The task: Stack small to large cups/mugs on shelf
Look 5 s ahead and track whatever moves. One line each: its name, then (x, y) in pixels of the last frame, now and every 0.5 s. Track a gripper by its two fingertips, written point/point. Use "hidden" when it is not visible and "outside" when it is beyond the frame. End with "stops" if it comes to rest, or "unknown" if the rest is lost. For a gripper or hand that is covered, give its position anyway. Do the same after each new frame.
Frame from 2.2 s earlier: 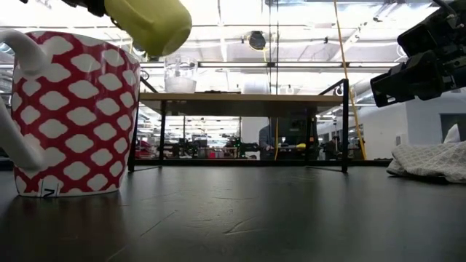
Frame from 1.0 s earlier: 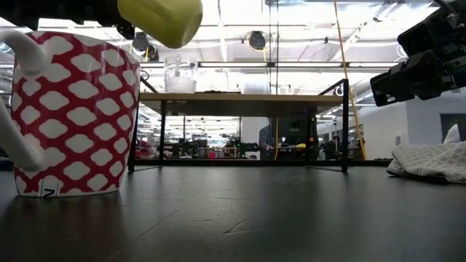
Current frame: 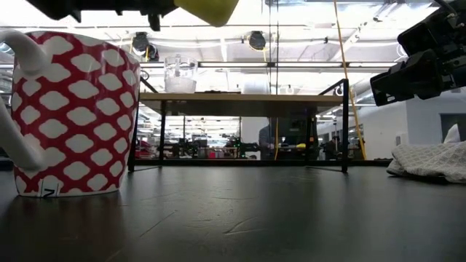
yellow mug: (207, 1) (217, 3) (227, 5) (232, 7) (235, 8) (237, 21) (238, 37) (232, 47) (227, 51) (224, 51) (222, 57)
left gripper: (195, 0)/(190, 3) (205, 0)/(200, 3) (215, 0)/(210, 3) (220, 1)/(215, 6) (225, 2)/(219, 9) (227, 13)/(221, 19) (228, 27)/(222, 31) (223, 37)/(216, 40) (219, 40)/(213, 43) (216, 41)/(210, 43) (215, 47)/(208, 49)

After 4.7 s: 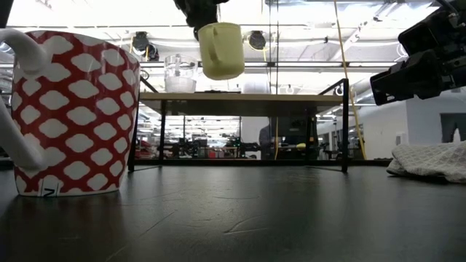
yellow mug: (221, 51) (222, 61) (223, 69) stops
left gripper: (214, 41)/(208, 43) (216, 51)/(209, 53) (217, 59)/(210, 61) (217, 62)/(210, 63) (216, 64)/(210, 66) (216, 65)/(209, 67) (216, 65)/(208, 67) (216, 65)/(208, 67) (216, 65)/(208, 67) stops

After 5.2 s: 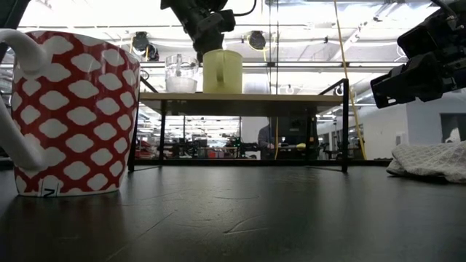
left gripper: (220, 65)/(207, 67) (220, 64)/(205, 67) (222, 62)/(205, 65) (225, 48)/(206, 49) (228, 32)/(206, 29) (231, 15)/(206, 9) outside outside outside outside (114, 9)/(108, 5)

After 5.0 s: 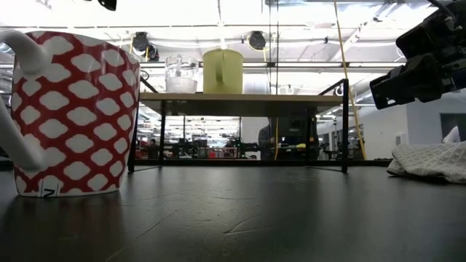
left gripper: (114, 9)/(108, 5) (117, 31)/(109, 35) (105, 56)/(98, 64) (100, 67)/(94, 75) (99, 74)/(92, 82) (99, 74)/(92, 82) (98, 72)/(92, 79) (91, 65)/(84, 73) (97, 59)/(99, 67) (103, 53)/(114, 61) (107, 47)/(125, 56)
right gripper: (371, 84)/(378, 108) (371, 84)/(378, 108) (371, 84)/(378, 108) (364, 76)/(376, 101) (357, 67)/(373, 92) (355, 66)/(372, 90) (355, 67)/(372, 90) stops

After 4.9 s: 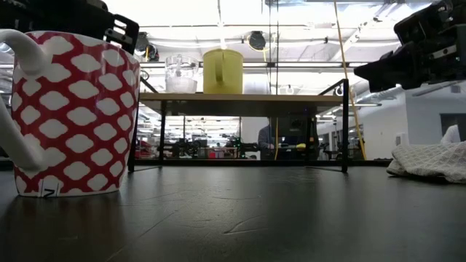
red and white patterned mug: (70, 113) (70, 113) (70, 113) (70, 113) (70, 113) (70, 113) (70, 113) (60, 111) (49, 109) (54, 105) (68, 99)
left gripper: (108, 48)/(125, 57) (102, 48)/(124, 57) (95, 46)/(119, 54) (91, 54)/(117, 61) (89, 64)/(116, 71) (86, 74)/(114, 81) (90, 79)/(110, 84) (89, 81)/(106, 86) (89, 82)/(103, 87) (92, 78)/(104, 83) (97, 71)/(107, 75)

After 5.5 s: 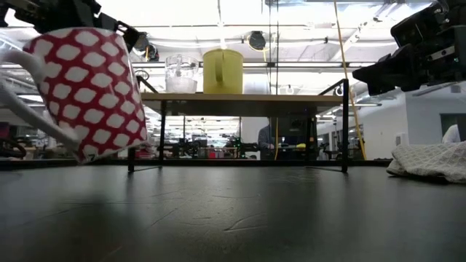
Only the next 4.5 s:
red and white patterned mug: (83, 94) (84, 51) (83, 64) (85, 62) (86, 61) (88, 59) (91, 55) (102, 39) (131, 33) (181, 27)
left gripper: (102, 63)/(111, 66) (95, 20)/(103, 23) (90, 38)/(98, 40) (85, 39)/(90, 44) (80, 40)/(83, 47) (76, 41)/(77, 50) (77, 38)/(77, 47) (85, 30)/(83, 40) (113, 29)/(108, 40) (164, 18)/(158, 29)

